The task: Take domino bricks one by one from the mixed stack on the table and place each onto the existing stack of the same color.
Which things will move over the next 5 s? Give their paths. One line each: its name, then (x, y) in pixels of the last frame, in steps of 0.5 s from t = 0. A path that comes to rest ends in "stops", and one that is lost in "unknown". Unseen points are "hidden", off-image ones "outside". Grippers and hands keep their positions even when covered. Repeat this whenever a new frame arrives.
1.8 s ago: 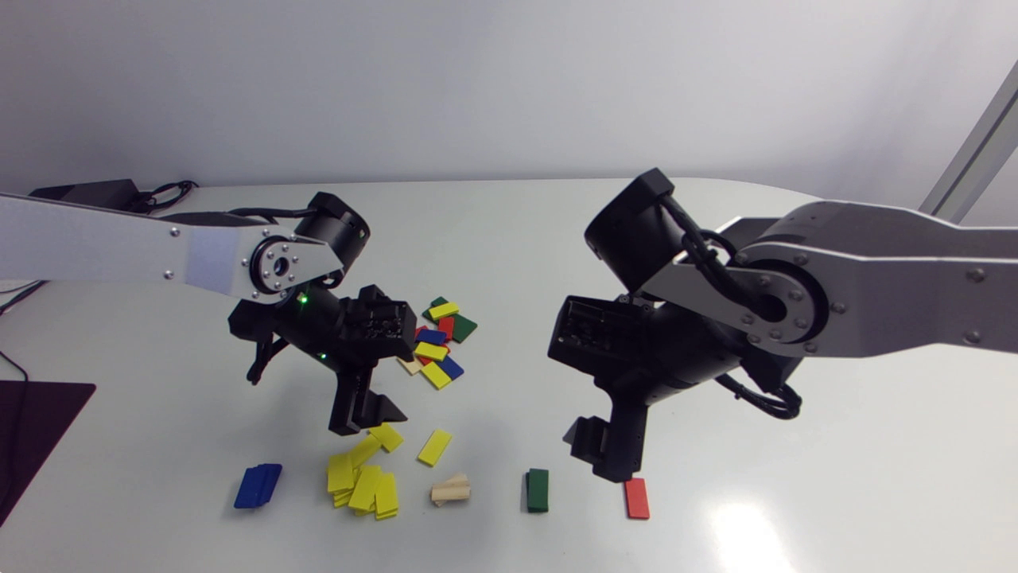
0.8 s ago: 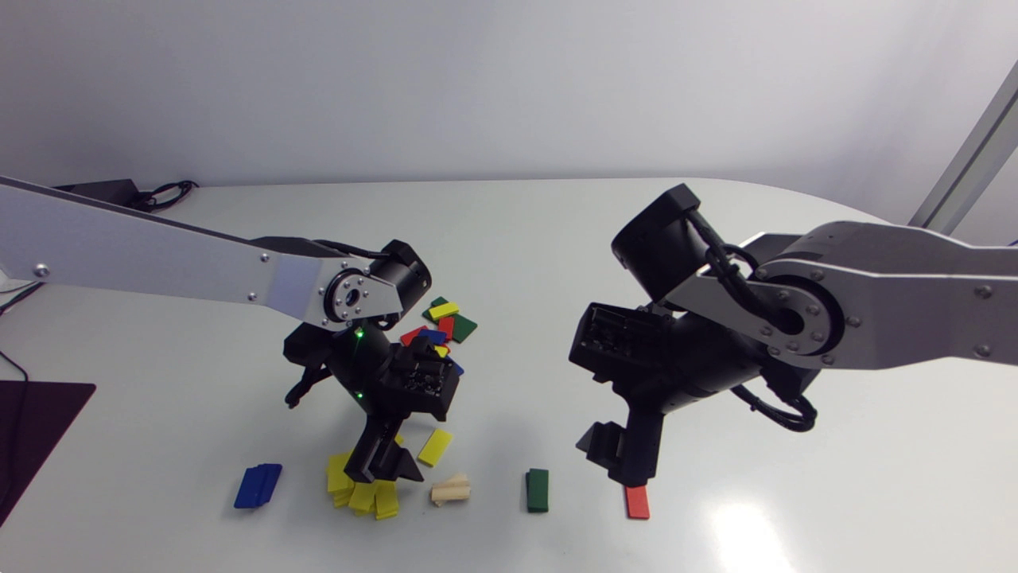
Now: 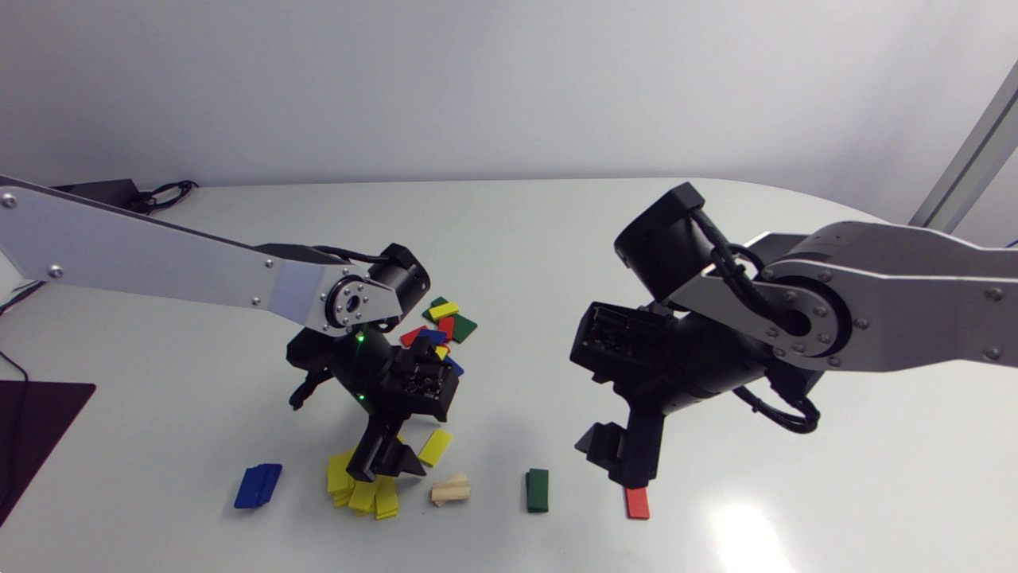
yellow domino brick: (434, 447) (435, 448) (421, 423) (371, 433) (332, 462) (335, 467) stops
robot's left gripper: (427, 448) (426, 451) (418, 442) (356, 386) (320, 472) (324, 472) (327, 479) (319, 437) (304, 431) (292, 423) (273, 420)
robot's right gripper: (597, 415) (597, 415) (600, 422) (601, 433) (595, 443) (597, 444) (597, 441) (514, 385) (445, 418) (410, 431) (383, 434)

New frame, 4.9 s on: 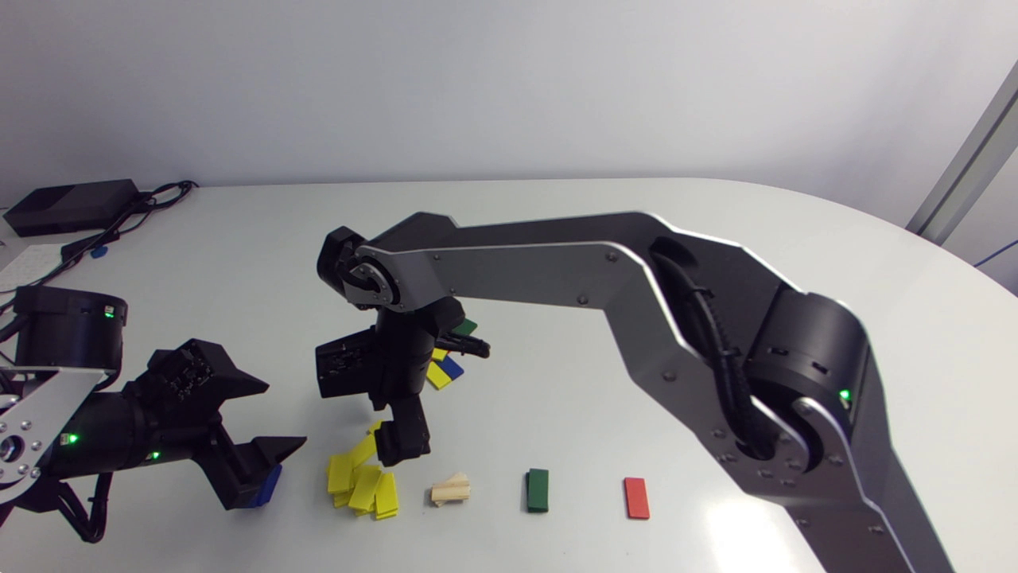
yellow domino brick: (385, 436) (385, 436) (385, 436) (385, 436) (383, 435) hidden hidden hidden hidden hidden (372, 517)
robot's left gripper: (275, 422) (265, 417) (263, 417) (264, 417) (264, 417) (264, 422) (263, 422) (264, 422) (266, 427) (259, 436) (258, 439)
robot's right gripper: (387, 433) (381, 438) (384, 440) (390, 434) (391, 432) (389, 440) (396, 444) (404, 427) (411, 470) (396, 479) (388, 478)

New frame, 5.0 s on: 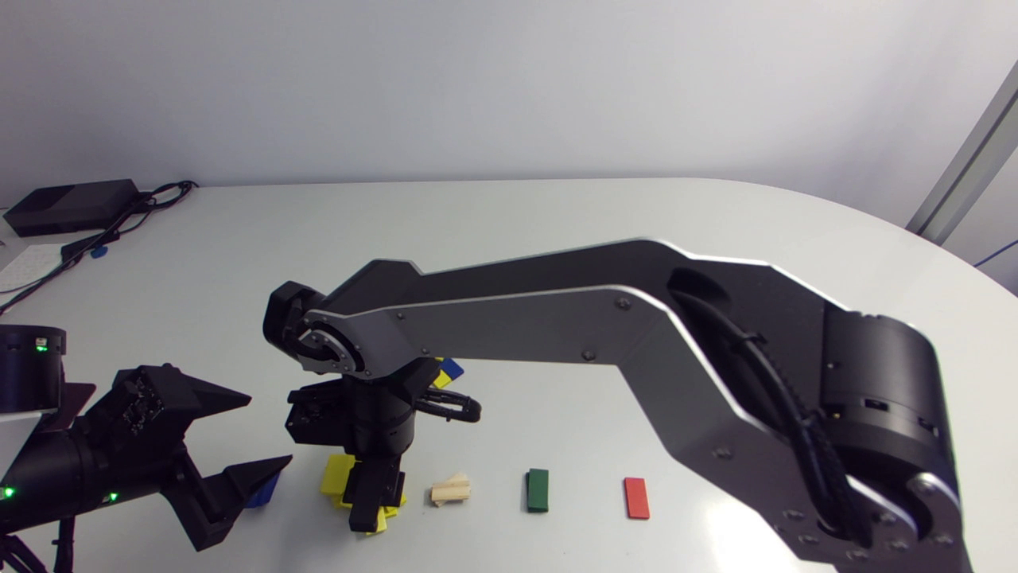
yellow domino brick: (372, 517) (371, 548) (371, 548) (371, 548) (371, 548) (371, 548) (371, 548) (371, 548) (371, 548) hidden (371, 548)
robot's left gripper: (258, 439) (260, 441) (260, 441) (259, 441) (257, 446) (258, 448) (258, 449) (258, 449) (257, 449) (260, 439) (248, 420)
robot's right gripper: (388, 478) (389, 477) (390, 481) (405, 489) (416, 465) (423, 466) (416, 477) (406, 489) (407, 480) (376, 541) (387, 559)

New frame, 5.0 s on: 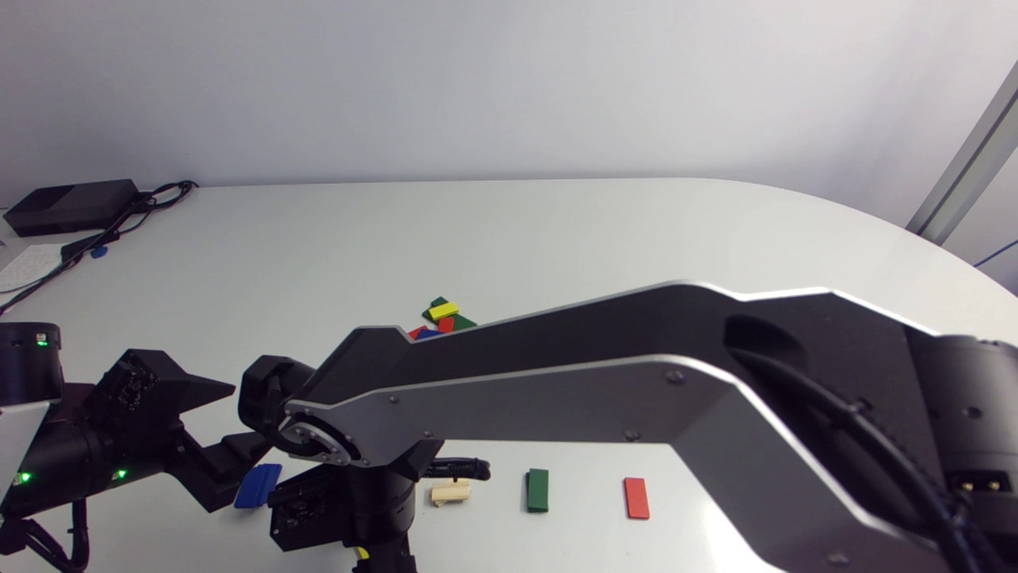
robot's right gripper: (387, 559) (380, 559) (377, 560) (375, 557) (374, 556) (374, 556) (369, 553) (365, 551) (343, 507) (352, 481) (356, 480)

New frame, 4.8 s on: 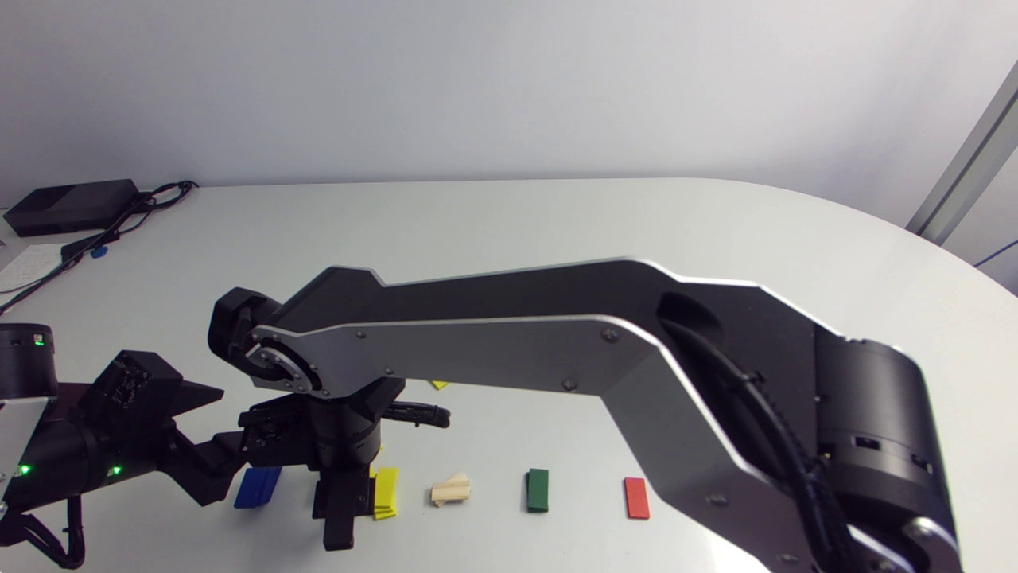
robot's right gripper: (356, 484) (358, 482) (360, 482) (353, 418) (369, 431) (369, 435) (367, 441) (367, 445) (371, 450) (378, 443) (381, 435)

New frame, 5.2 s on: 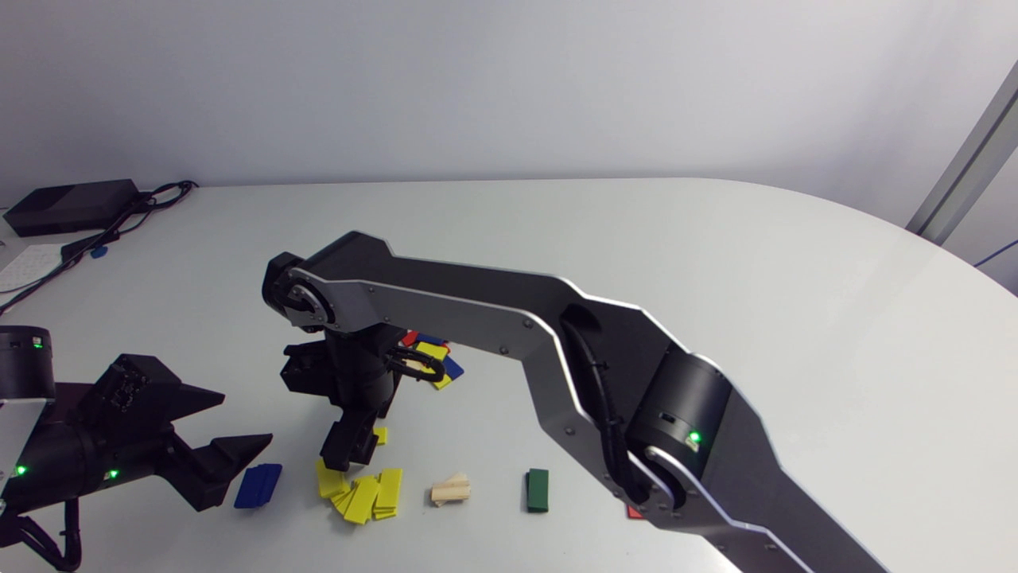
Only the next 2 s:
robot's right gripper: (375, 435) (371, 433) (374, 430) (377, 432) (365, 491)

